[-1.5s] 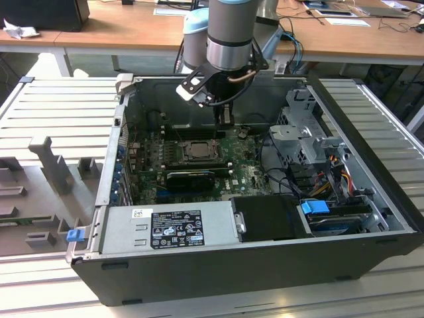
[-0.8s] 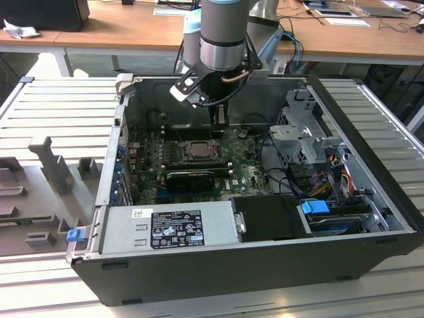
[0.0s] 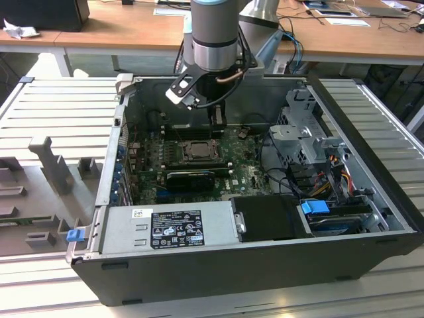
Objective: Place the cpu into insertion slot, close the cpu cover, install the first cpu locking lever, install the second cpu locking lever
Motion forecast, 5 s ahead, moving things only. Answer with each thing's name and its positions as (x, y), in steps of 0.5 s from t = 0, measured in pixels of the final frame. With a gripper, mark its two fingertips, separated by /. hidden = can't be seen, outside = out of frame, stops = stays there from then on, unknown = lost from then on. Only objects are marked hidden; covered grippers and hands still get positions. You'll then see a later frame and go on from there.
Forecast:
gripper: (216, 138)/(216, 138) (216, 139)/(216, 139) (208, 141)/(208, 141) (203, 142)/(203, 141) (203, 142)/(203, 142) (203, 140)/(203, 140) (203, 139)/(203, 139) (203, 138)/(203, 138) (203, 136)/(203, 136) (203, 134)/(203, 134) (203, 130)/(203, 130)

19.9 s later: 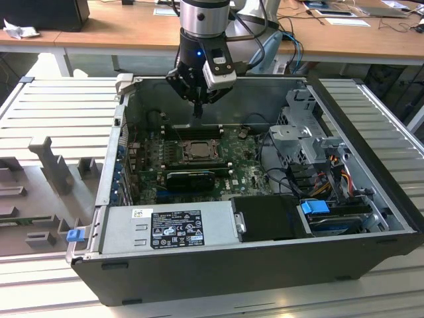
gripper: (198, 117)/(198, 117) (198, 117)/(198, 117) (198, 117)/(198, 117) (198, 117)/(198, 117) (197, 117)/(197, 117) (196, 118)/(196, 118) (194, 118)/(194, 118) (191, 118)/(191, 118) (187, 121)/(186, 121) (184, 124)/(184, 124) (185, 125)/(184, 125)

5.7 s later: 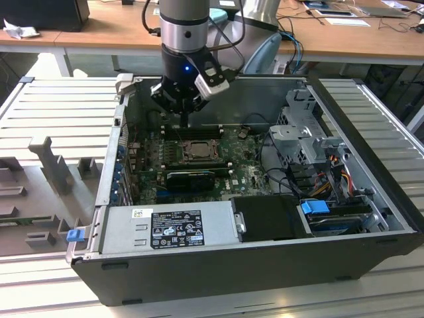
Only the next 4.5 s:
metal cpu locking lever: (205, 145) (205, 145) (202, 149) (198, 156) stops
gripper: (184, 127)/(184, 127) (177, 128)/(176, 128) (169, 131)/(169, 131) (166, 132)/(166, 132) (166, 128)/(166, 128) (167, 127)/(166, 127) (170, 127)/(170, 127) (172, 127)/(172, 127) (175, 127)/(174, 127) (177, 127)/(177, 127)

